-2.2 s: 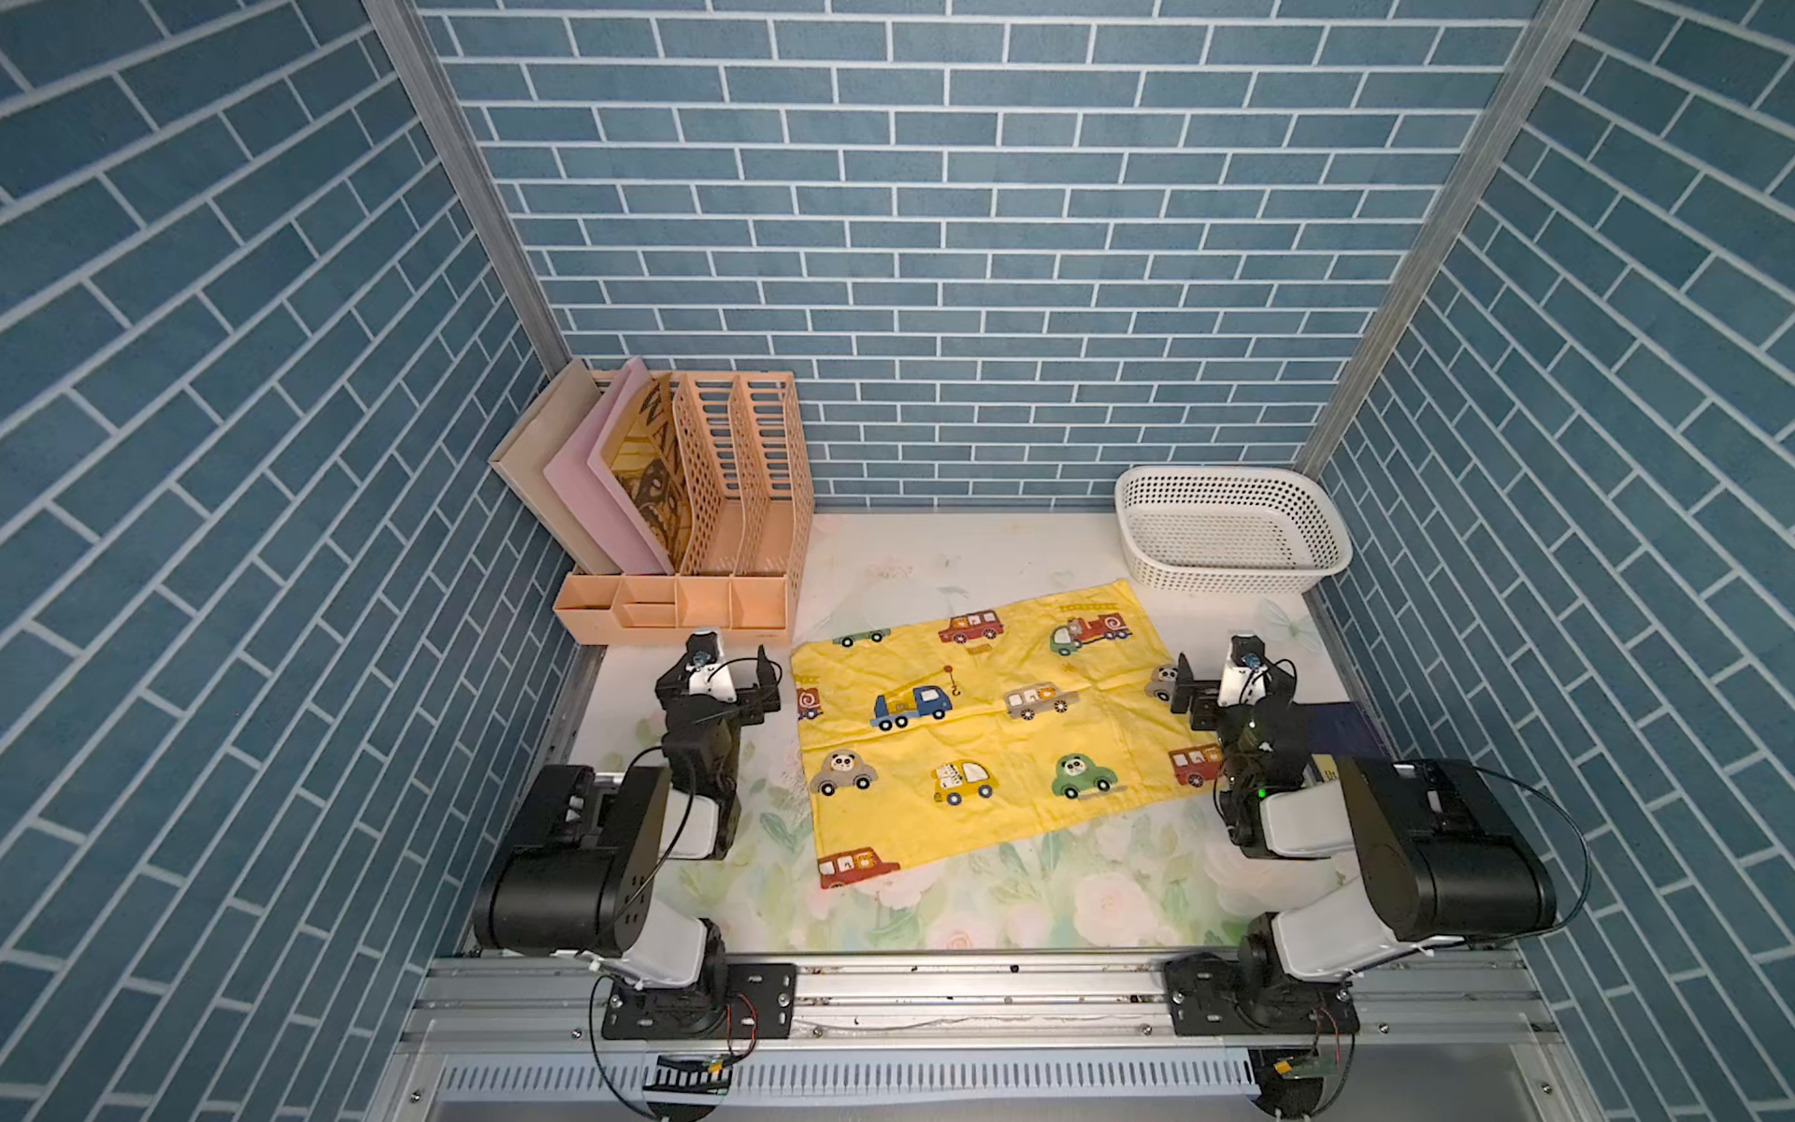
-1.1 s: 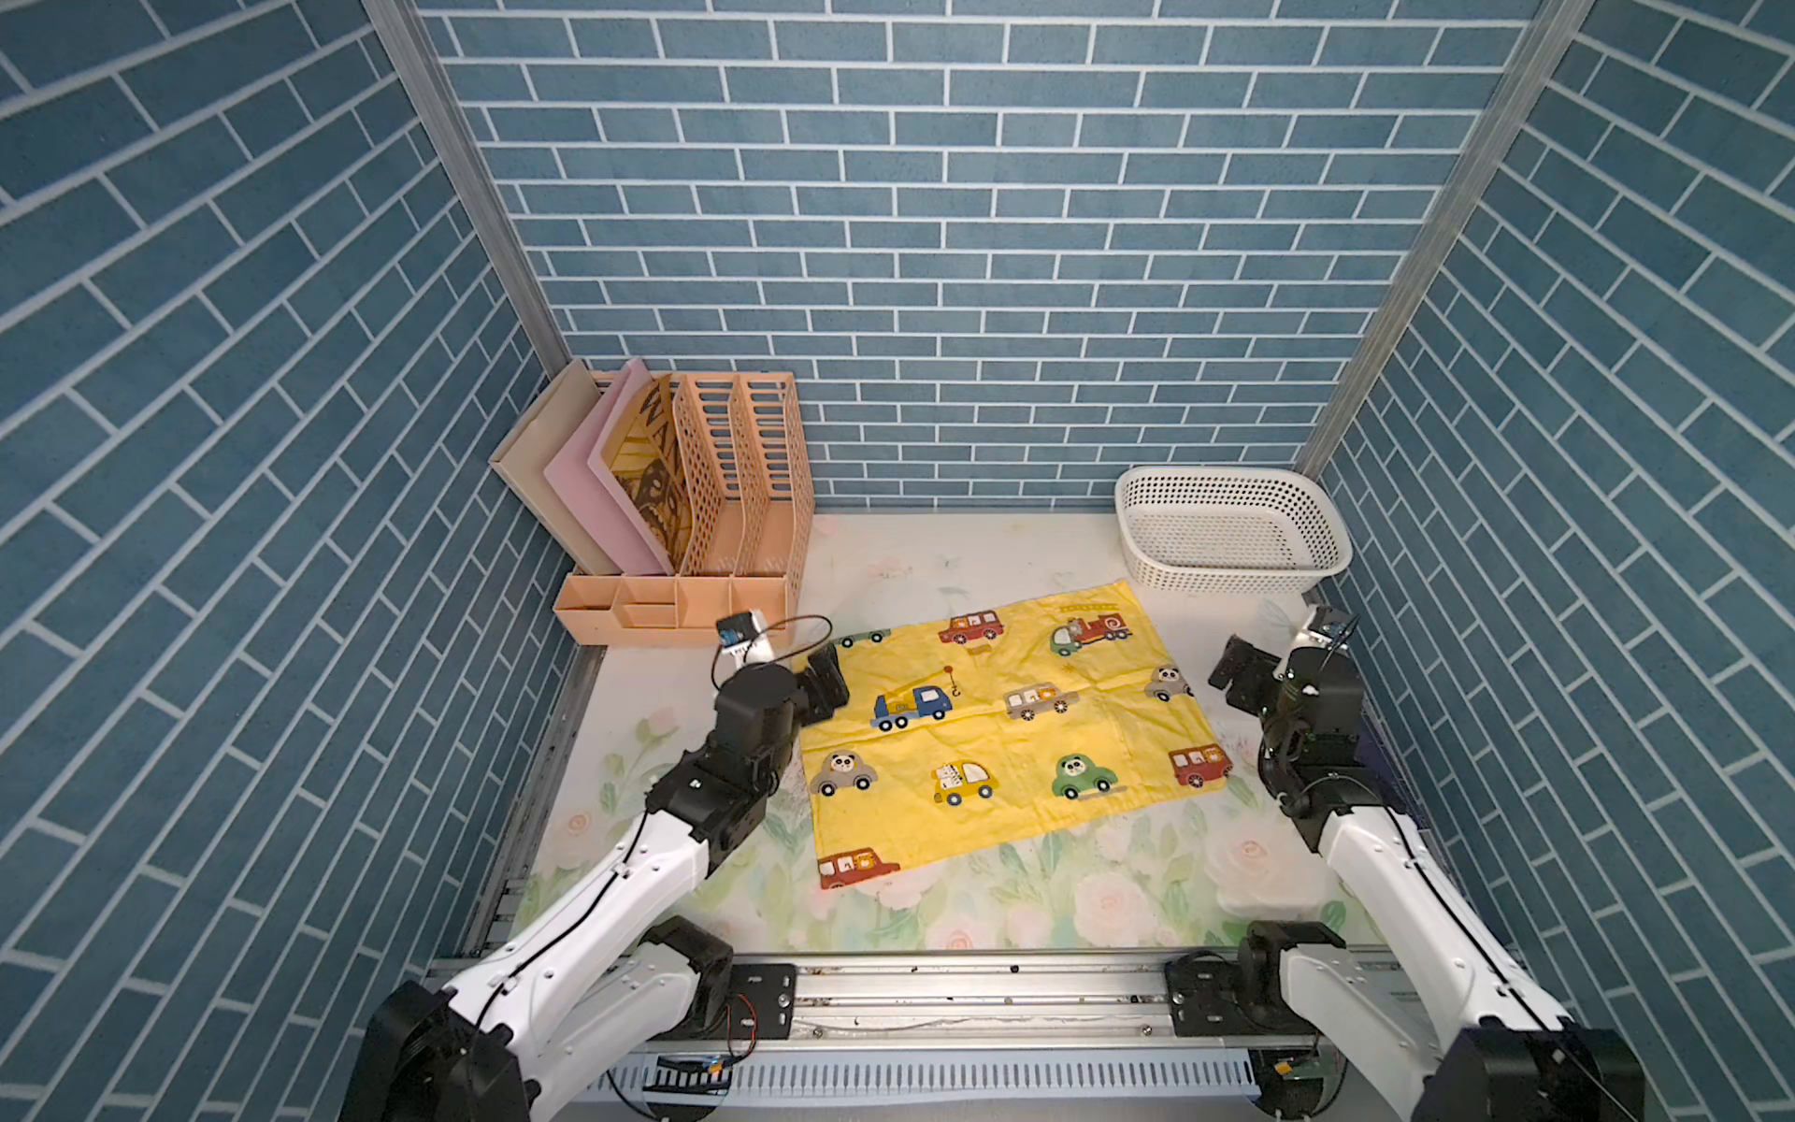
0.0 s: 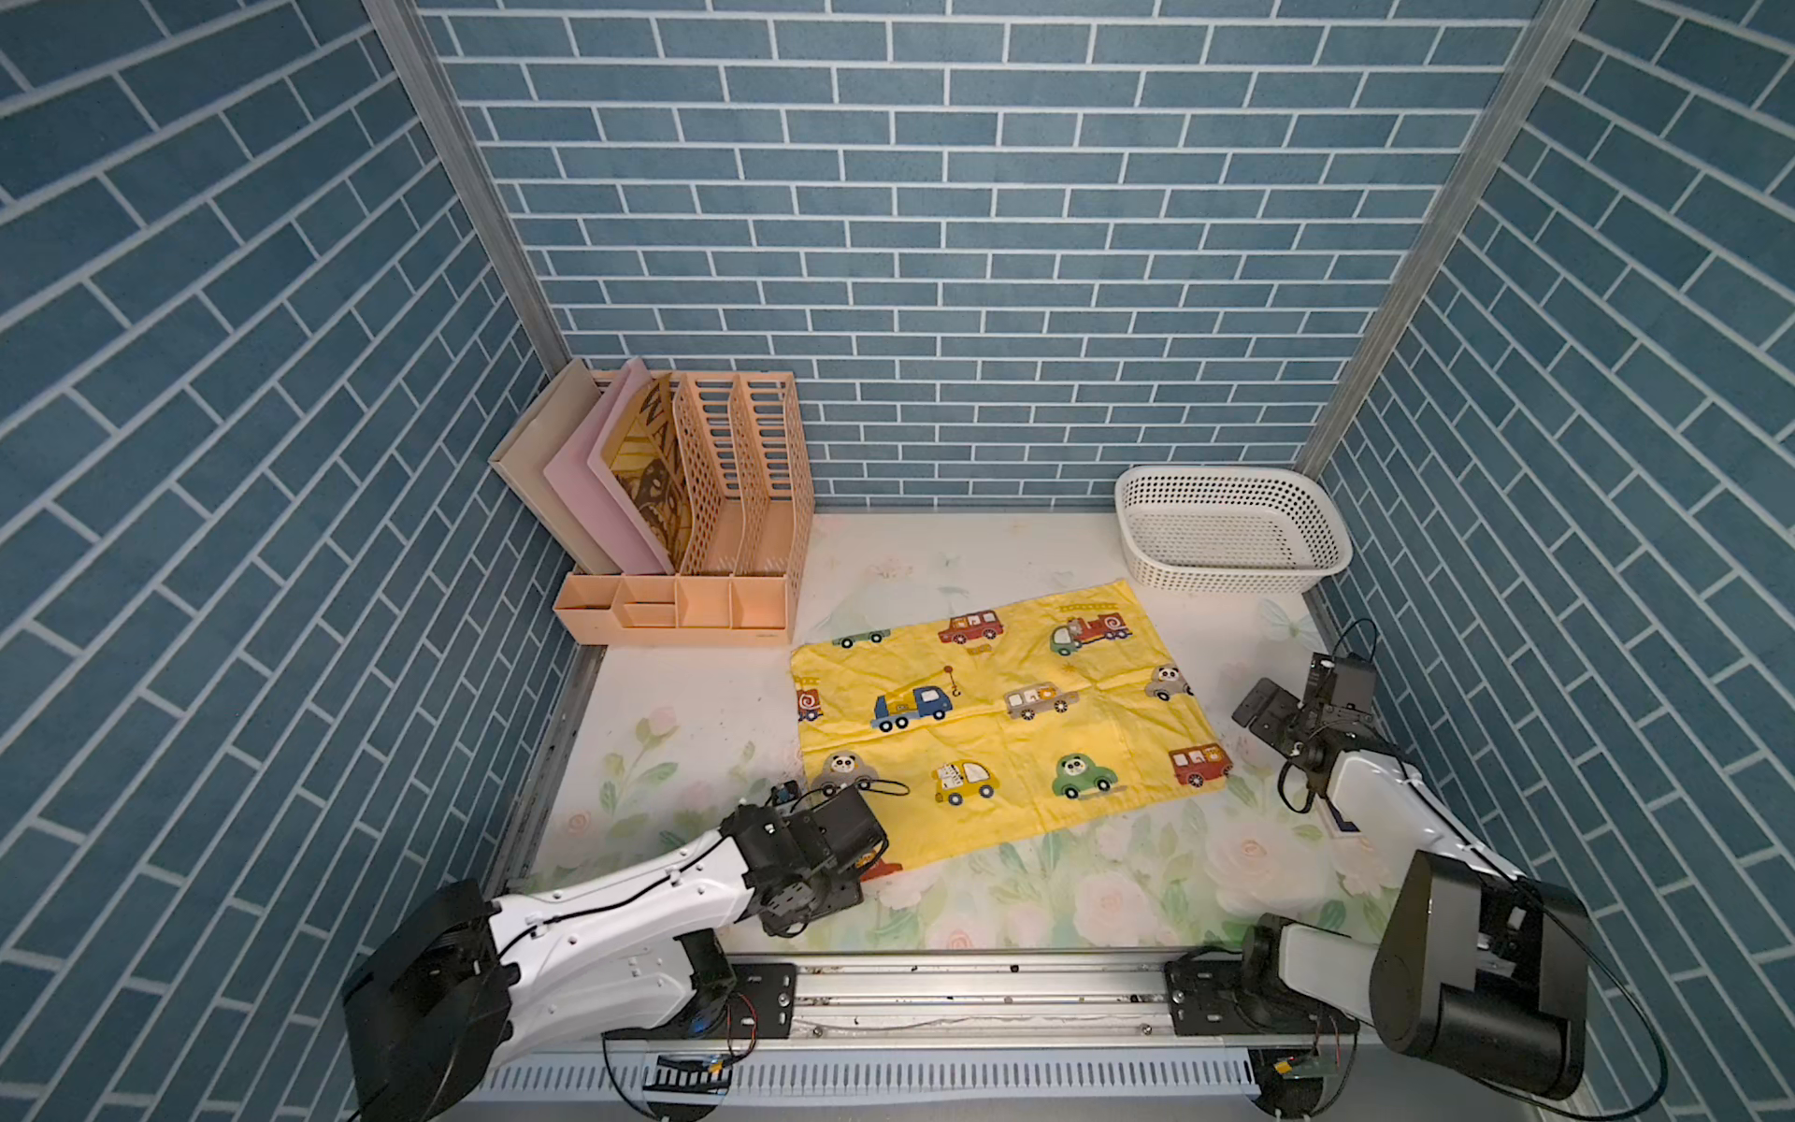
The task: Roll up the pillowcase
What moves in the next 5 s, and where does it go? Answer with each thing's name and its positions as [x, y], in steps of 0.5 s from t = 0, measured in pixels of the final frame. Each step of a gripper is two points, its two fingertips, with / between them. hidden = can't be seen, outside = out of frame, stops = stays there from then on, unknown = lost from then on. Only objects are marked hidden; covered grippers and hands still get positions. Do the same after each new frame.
yellow car-print pillowcase: [996, 729] [994, 730] [988, 732] [981, 735] [976, 735] [976, 735] [976, 720] [975, 695] [973, 669] stops
robot's left gripper: [799, 908]/[847, 890] [840, 873]/[874, 857] [835, 865]/[837, 864] [822, 850]/[824, 849] [820, 844]/[822, 843] [820, 837]/[823, 837] [816, 824]/[818, 823] [805, 757]/[806, 756] [795, 681]/[797, 680] [798, 645]/[800, 645] [755, 627]/[822, 610]
robot's right gripper: [1255, 703]/[1317, 748] [1254, 699]/[1315, 744] [1233, 730]/[1288, 772] [1191, 757]/[1241, 790] [1158, 769]/[1200, 796] [1152, 792]/[1193, 811] [1181, 804]/[1182, 805] [1182, 730]/[1183, 730] [1169, 634]/[1171, 634] [1144, 605]/[1146, 606] [1115, 568]/[1181, 574]

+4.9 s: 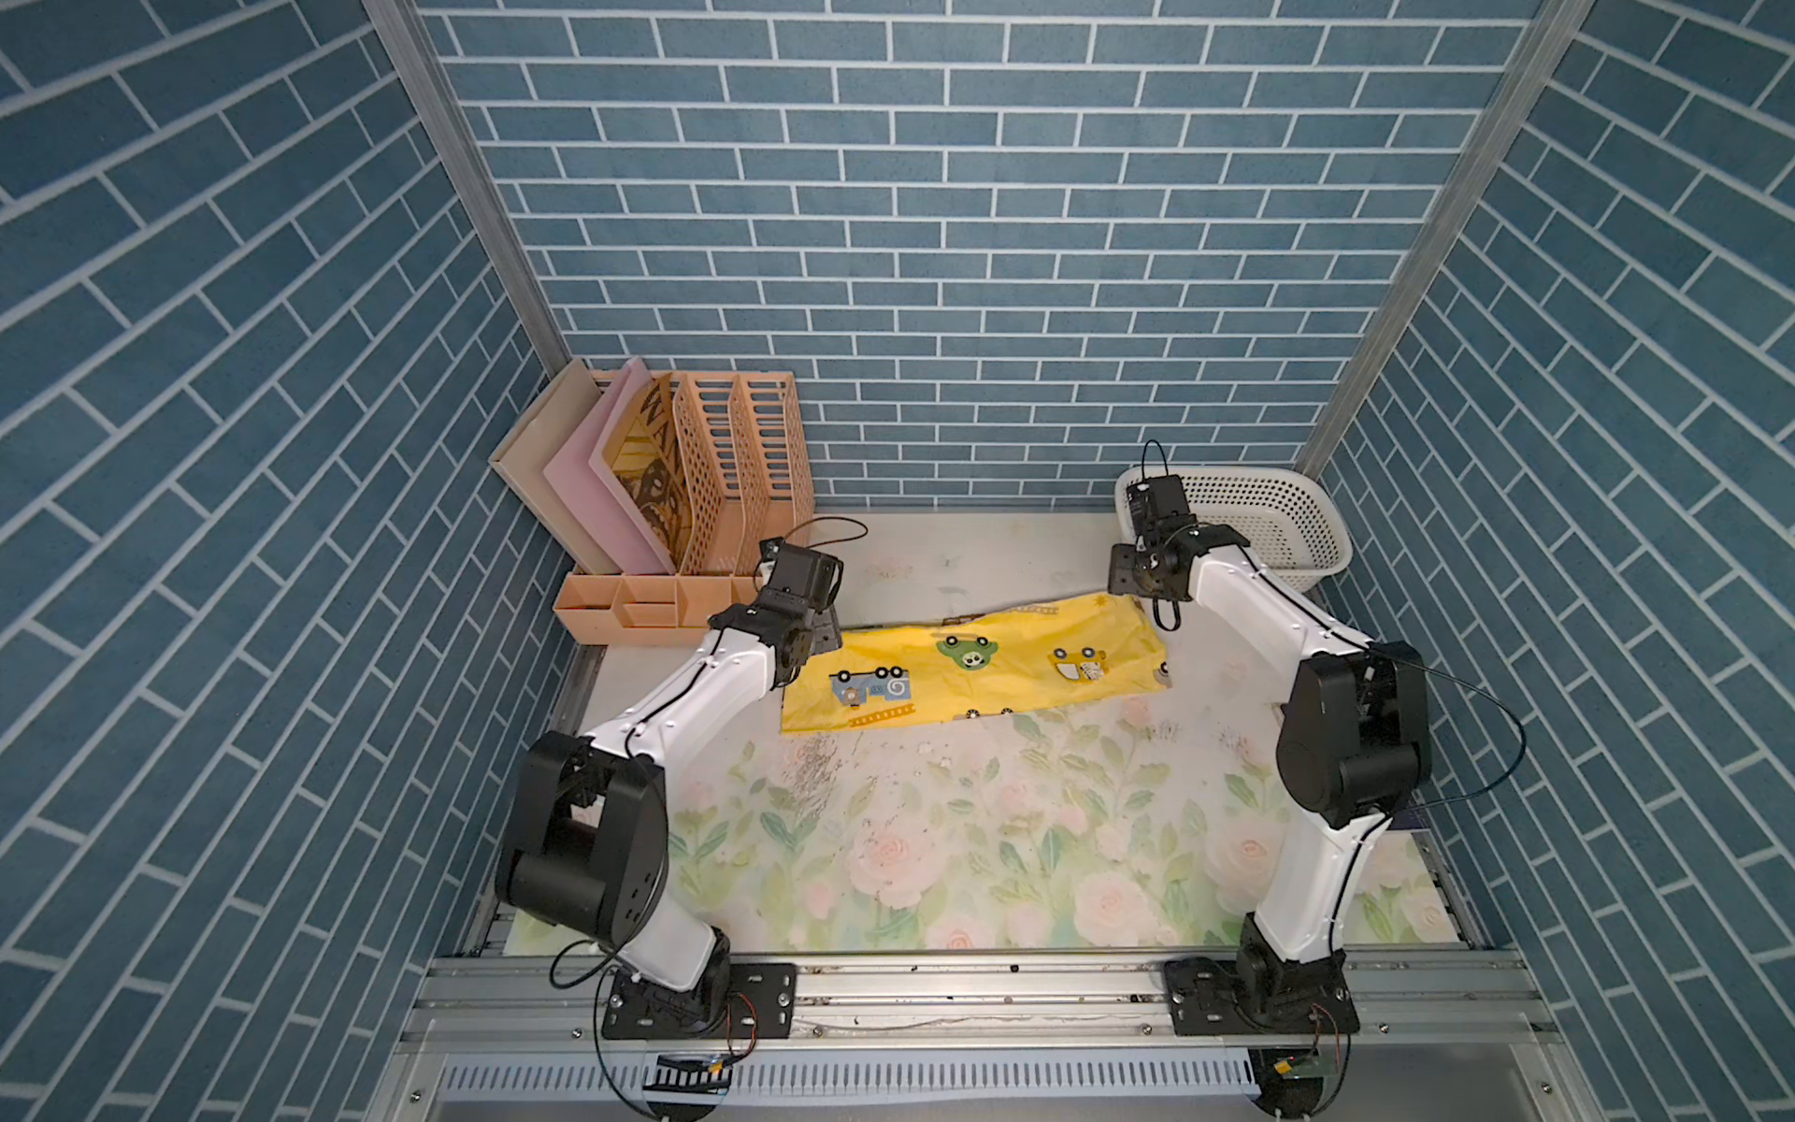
yellow car-print pillowcase: [973, 665] [973, 665] [972, 666] [968, 667] [952, 666] [959, 673] [959, 673] [959, 676] [979, 696] stops
robot's left gripper: [771, 631]/[819, 620] [797, 635]/[800, 635] [851, 643]/[851, 643] [838, 688]/[839, 688] [892, 730]/[893, 729] [939, 741]/[940, 740] [806, 658]/[807, 657] [781, 687]/[782, 687] [798, 721]/[799, 721] [811, 741]/[812, 741] [811, 732]/[812, 732]
robot's right gripper: [1122, 574]/[1166, 578] [1122, 616]/[1134, 616] [1066, 622]/[1067, 622] [1055, 639]/[1056, 639] [998, 588]/[999, 588] [995, 573]/[999, 572] [904, 691]/[905, 690] [905, 769]/[906, 768] [963, 811]/[964, 810] [966, 842]/[973, 824] [959, 875]/[968, 837]

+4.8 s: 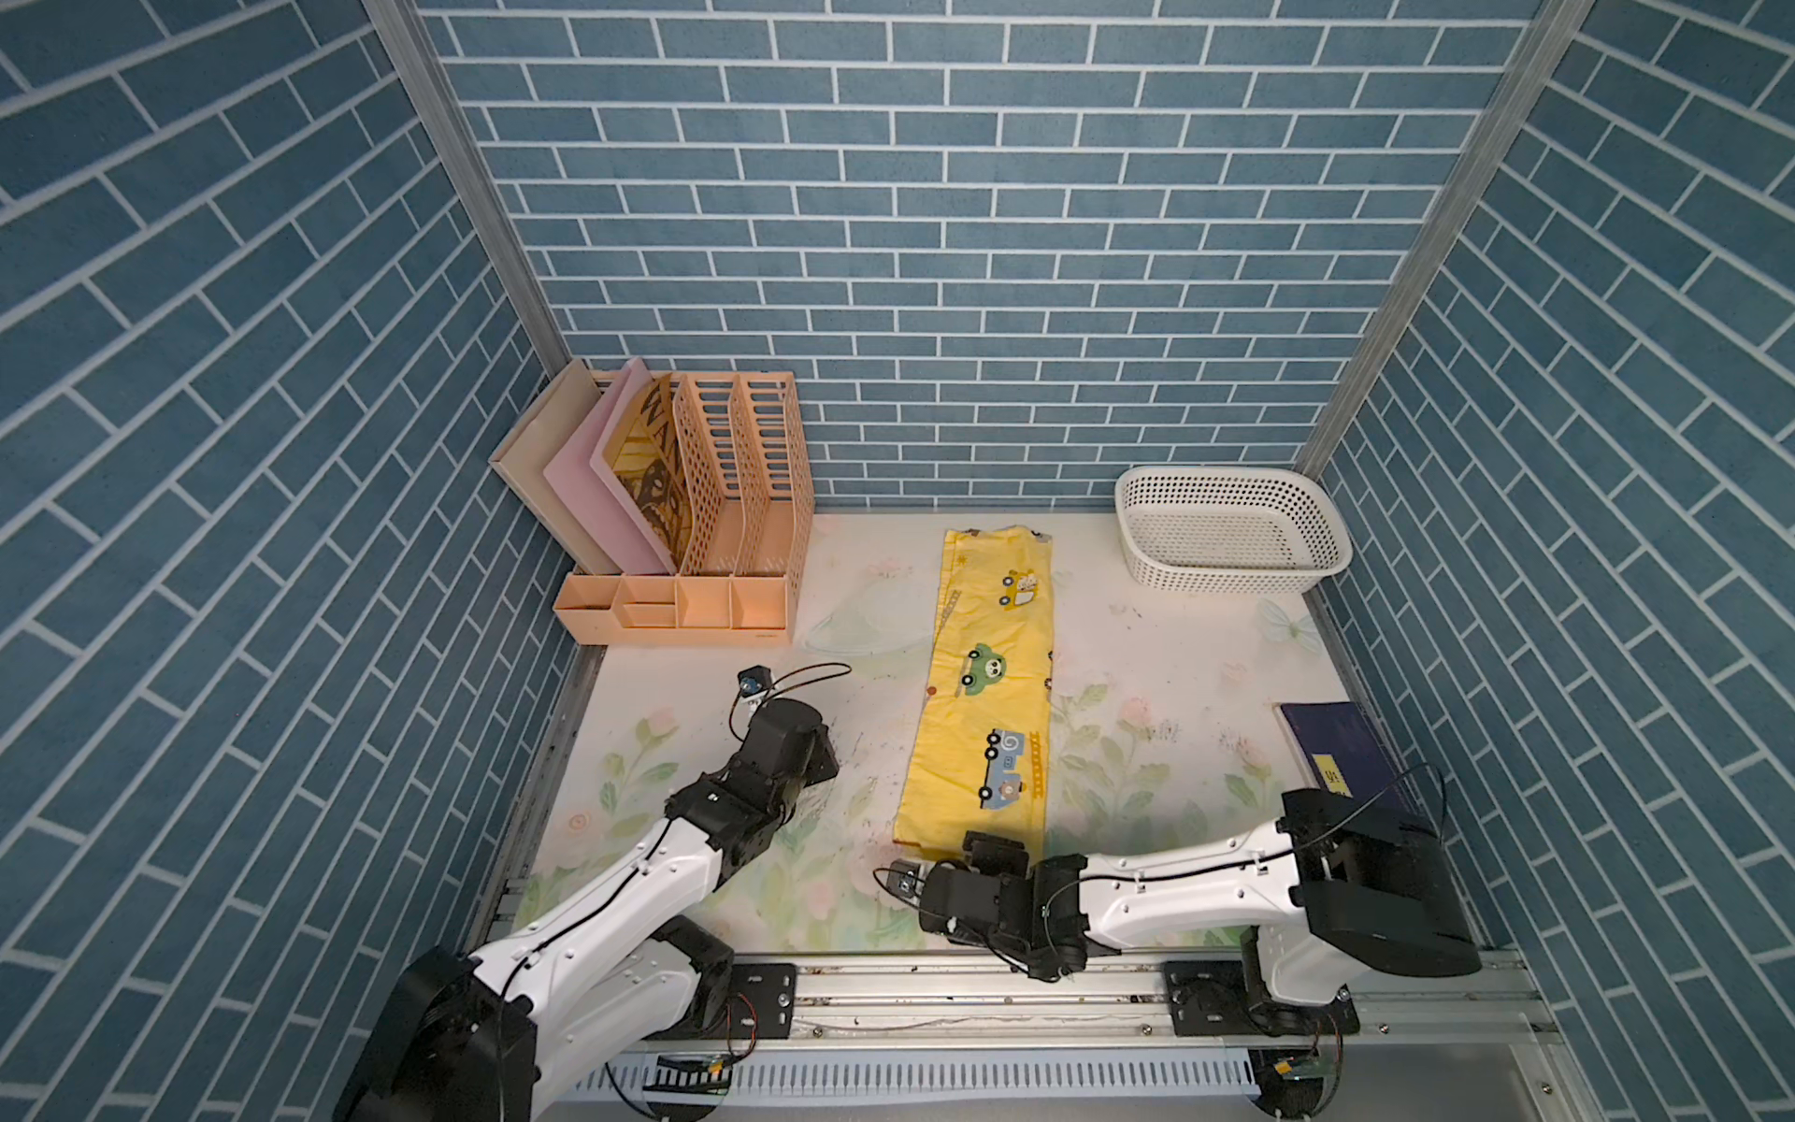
yellow car-print pillowcase: [984, 701] [984, 697] [982, 709] [984, 701] [984, 692] [984, 692] [984, 693] [984, 693] [984, 690] [983, 700] [976, 757]
robot's left gripper: [809, 732]/[810, 731] [814, 735]/[815, 734] [817, 747]/[817, 747] [822, 743]/[824, 743] [851, 751]/[852, 751] [881, 753]/[882, 753] [910, 757]/[911, 757] [861, 735]/[862, 735] [856, 737]/[857, 737] [852, 737]/[853, 737] [898, 774]/[899, 774]
robot's right gripper: [958, 898]/[970, 841] [964, 838]/[965, 834] [962, 851]/[962, 849] [957, 838]/[957, 837] [957, 786]/[957, 785] [966, 796]/[966, 795] [956, 786]/[967, 755] [971, 853]/[987, 794] [956, 842]/[963, 817] [958, 847]/[958, 846] [959, 892]/[959, 891]

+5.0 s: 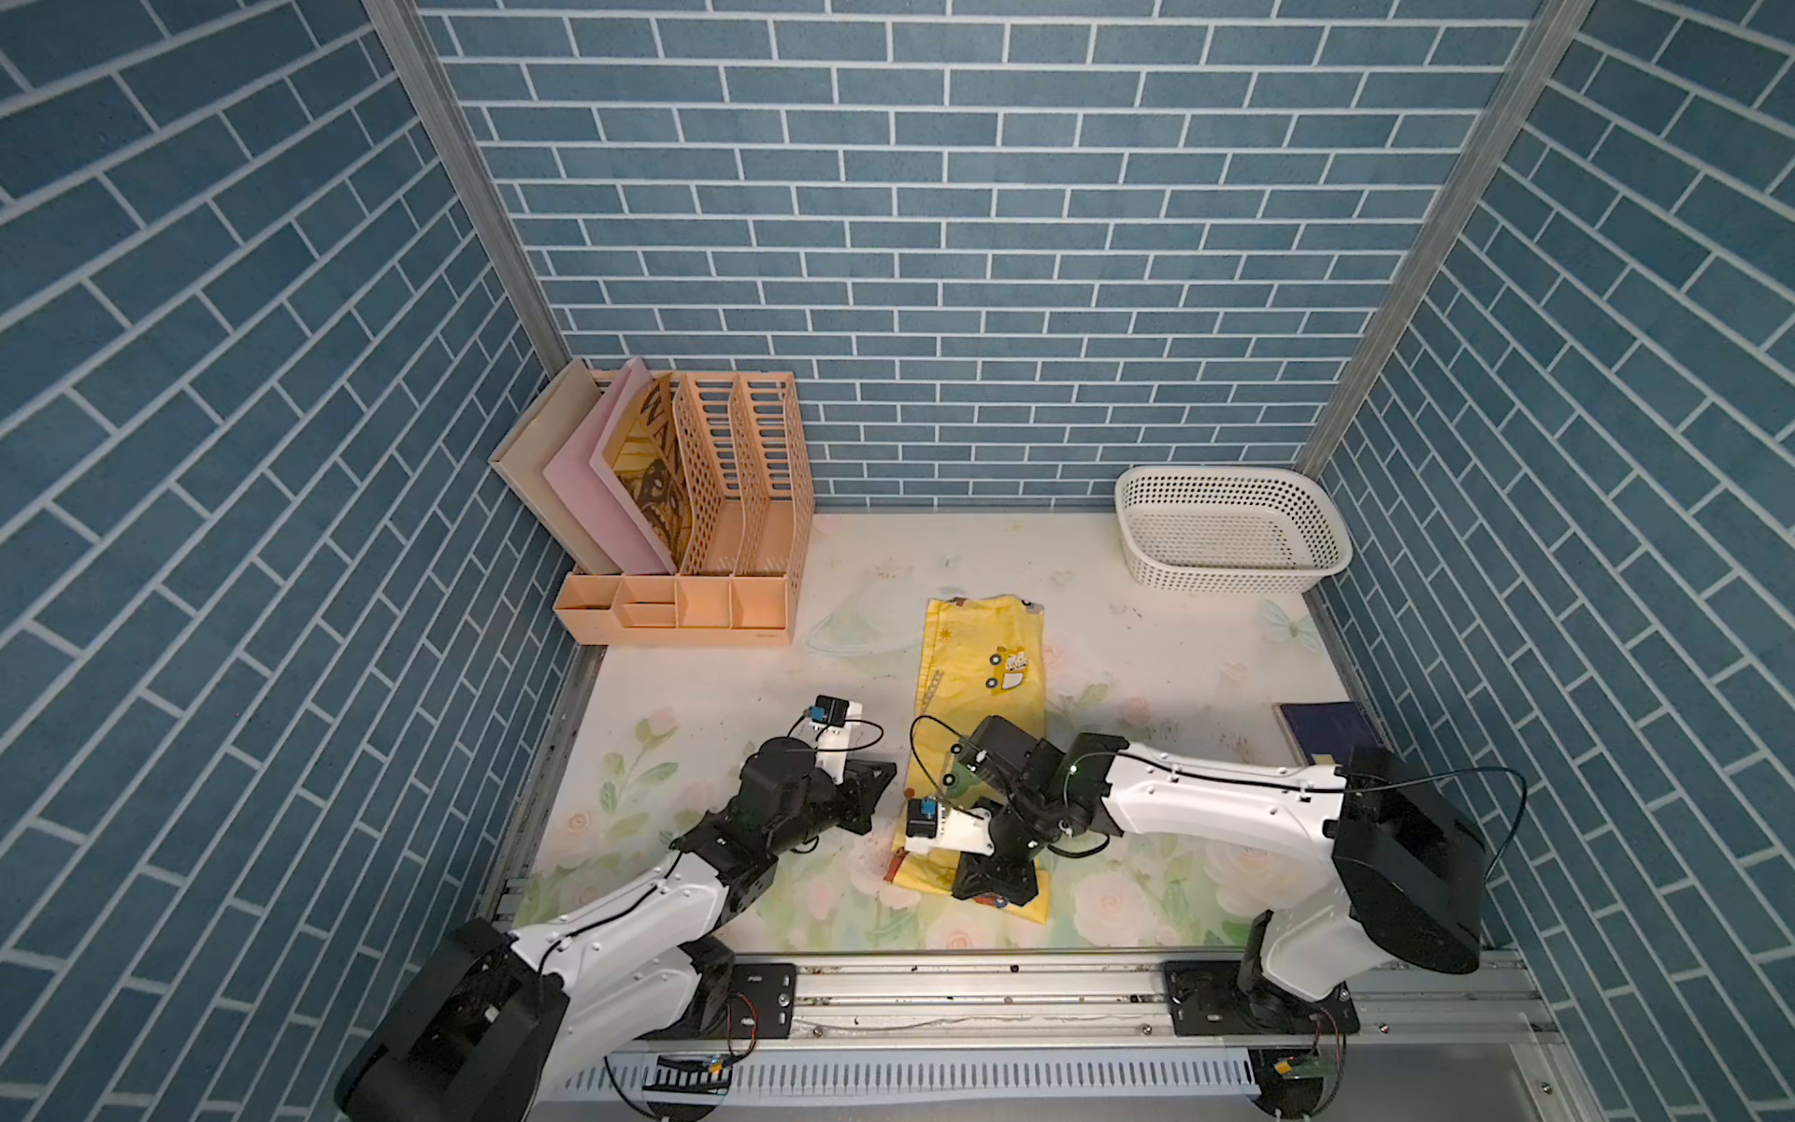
yellow car-print pillowcase: [976, 757] [979, 746] [975, 740] [973, 736] [973, 735] [973, 735] [975, 728] stops
robot's left gripper: [895, 769]/[896, 769] [921, 811]/[922, 811] [903, 764]/[904, 764] [909, 807]/[910, 807] [910, 812]/[911, 813] [903, 801]/[904, 802] [902, 794]/[903, 794] [891, 774]/[891, 774] [880, 765]/[880, 765] [888, 771]/[888, 771] [907, 778]/[908, 778]
robot's right gripper: [958, 893]/[958, 891] [967, 850]/[967, 849] [965, 828]/[966, 827] [962, 807]/[962, 806] [970, 803]/[982, 759] [959, 900]/[966, 820] [960, 842]/[966, 812] [973, 835]/[974, 832] [958, 801]/[958, 798] [959, 803]/[959, 801] [956, 792]/[958, 776]

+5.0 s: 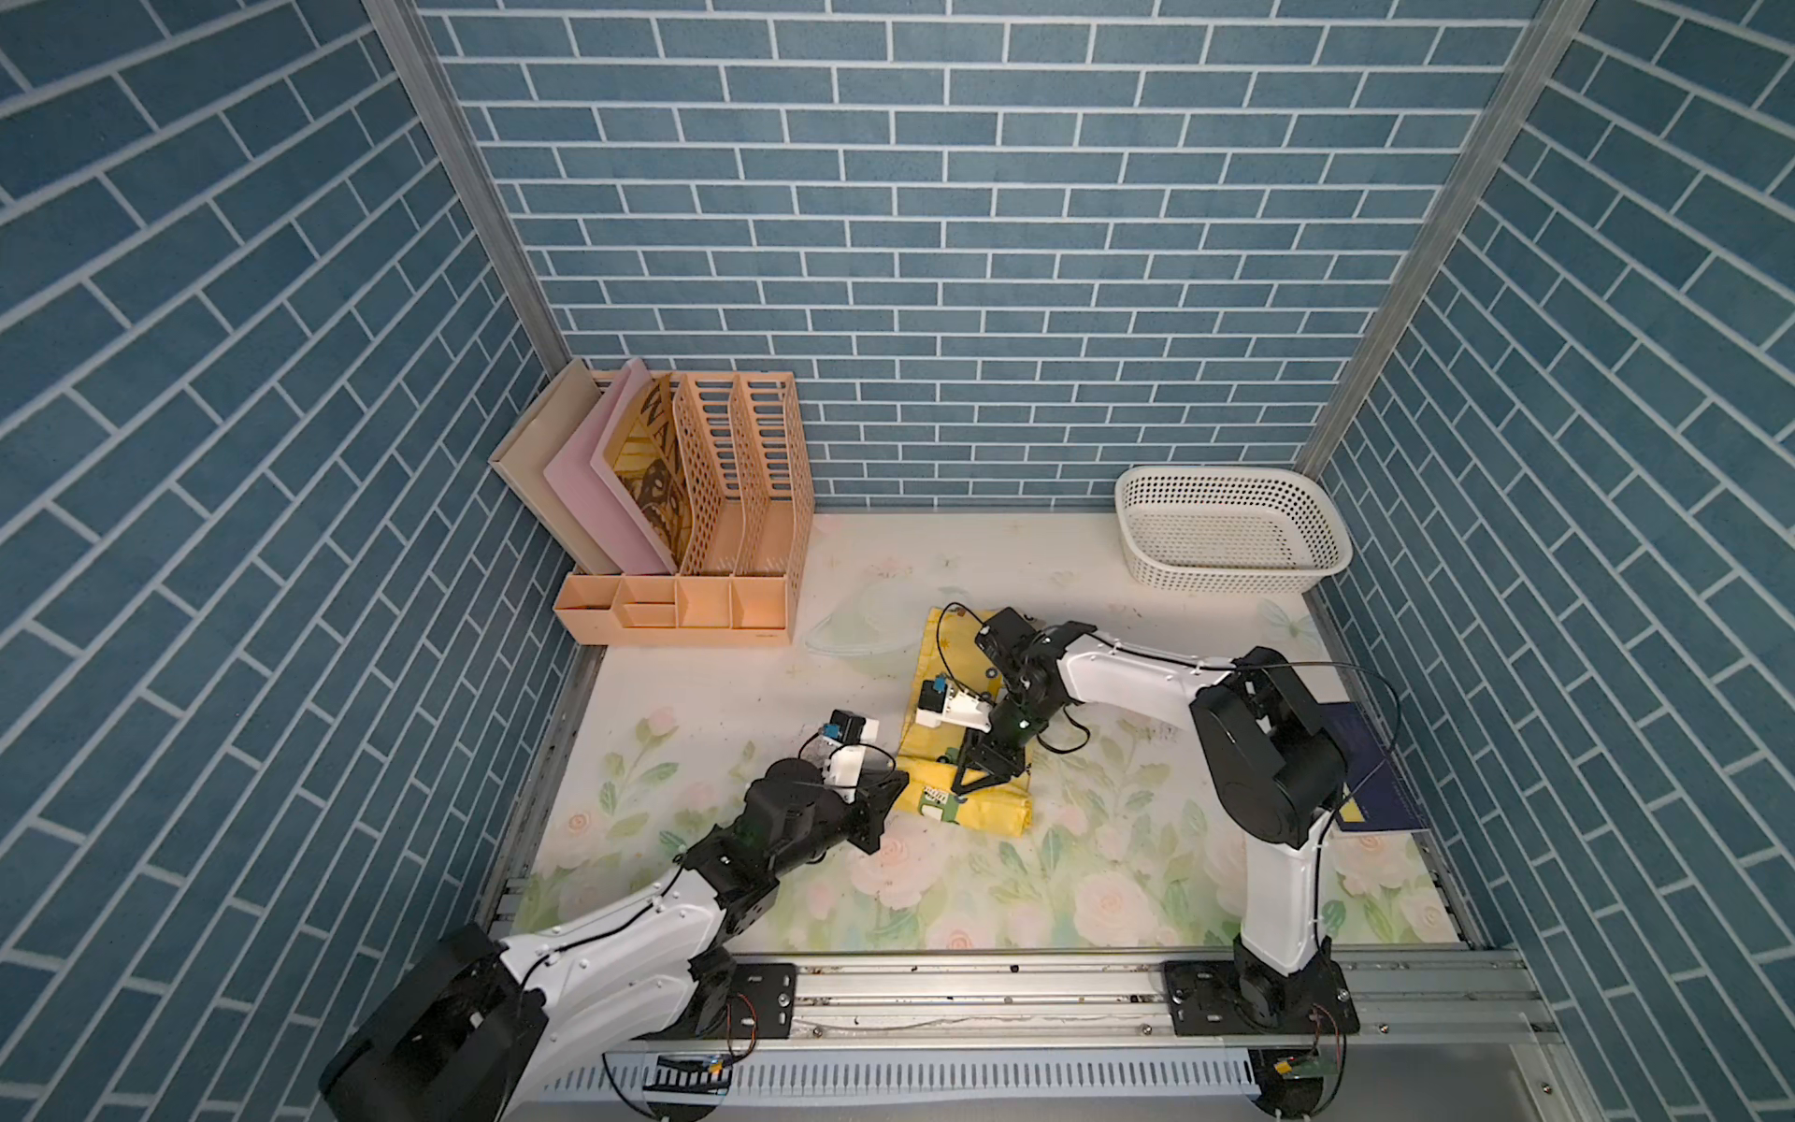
yellow car-print pillowcase: [973, 718] [973, 721] [973, 721] [973, 714] [975, 704] [967, 709] [956, 728] [956, 748] stops
robot's left gripper: [907, 778]/[908, 778] [905, 766]/[906, 767] [893, 760]/[894, 761] [877, 747]/[878, 748] [874, 750]/[875, 750] [871, 747]/[872, 747] [874, 744]/[875, 744] [868, 750]/[869, 750] [856, 746]/[857, 746] [843, 745]/[844, 745] [843, 754]/[844, 754]
robot's right gripper: [956, 792]/[958, 776] [965, 764]/[982, 707] [954, 857]/[964, 790] [961, 840]/[978, 784] [978, 784]/[982, 770] [967, 782]/[968, 778] [963, 804]/[963, 801] [962, 838]/[970, 798] [944, 881]/[947, 835] [953, 895]/[962, 836] [952, 844]/[953, 842]

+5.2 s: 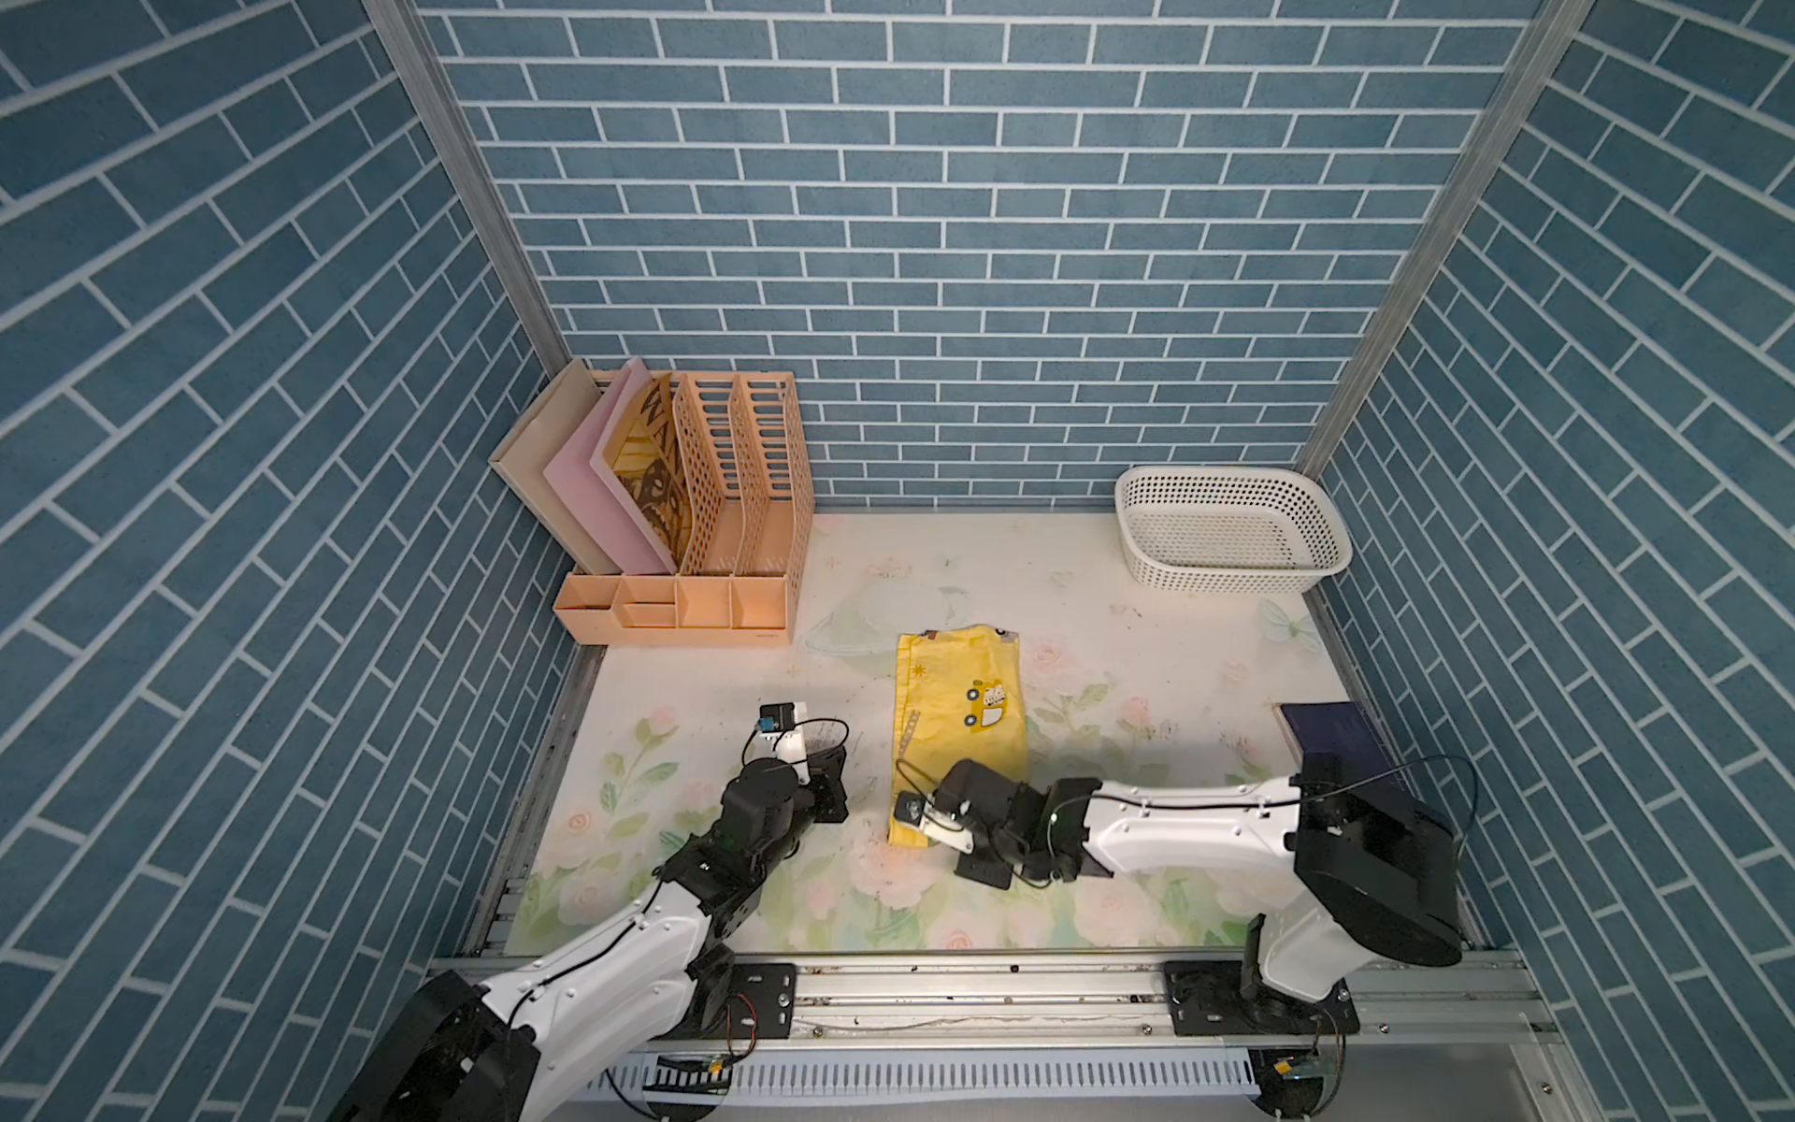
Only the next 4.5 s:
yellow car-print pillowcase: [959, 743] [954, 732] [948, 732] [948, 735] [948, 735] [948, 735] [947, 730] [942, 723] [923, 736] [922, 744]
robot's left gripper: [843, 751]/[844, 751] [846, 739]/[847, 739] [871, 745]/[872, 746] [902, 770]/[902, 770] [906, 782]/[907, 782] [903, 755]/[904, 756] [857, 742]/[858, 742] [843, 756]/[844, 756] [839, 751]/[840, 751] [827, 747]/[827, 747]
robot's right gripper: [957, 834]/[958, 831] [946, 803]/[946, 802] [941, 799]/[943, 792] [941, 776]/[947, 757] [954, 743]/[968, 704] [958, 867]/[965, 802] [945, 805]/[952, 779] [940, 793]/[940, 791] [933, 804]/[933, 802] [925, 798]/[926, 796]

